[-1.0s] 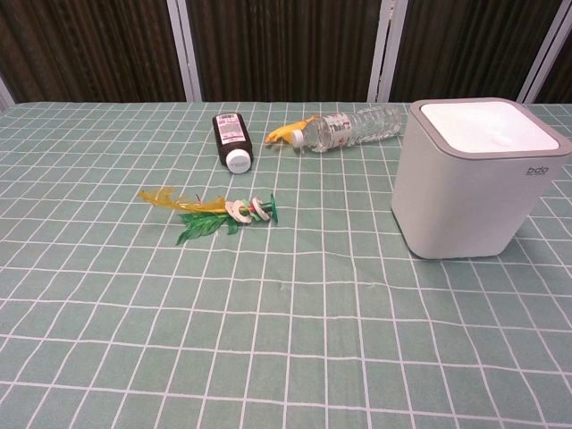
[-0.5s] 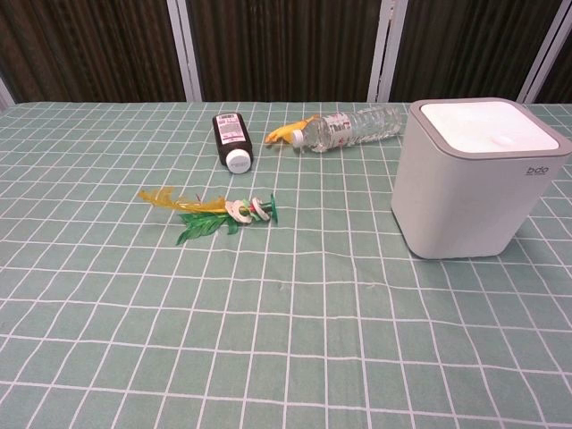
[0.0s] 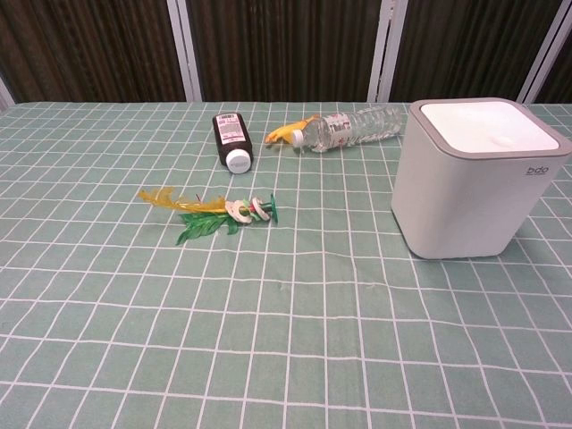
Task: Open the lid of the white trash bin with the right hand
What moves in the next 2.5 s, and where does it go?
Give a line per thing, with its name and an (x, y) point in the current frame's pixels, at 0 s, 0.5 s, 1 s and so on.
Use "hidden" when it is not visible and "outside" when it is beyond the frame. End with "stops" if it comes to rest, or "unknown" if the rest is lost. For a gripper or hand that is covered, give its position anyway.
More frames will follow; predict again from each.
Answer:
white trash bin lid: (487, 126) (484, 126) (476, 112) (470, 78) stops

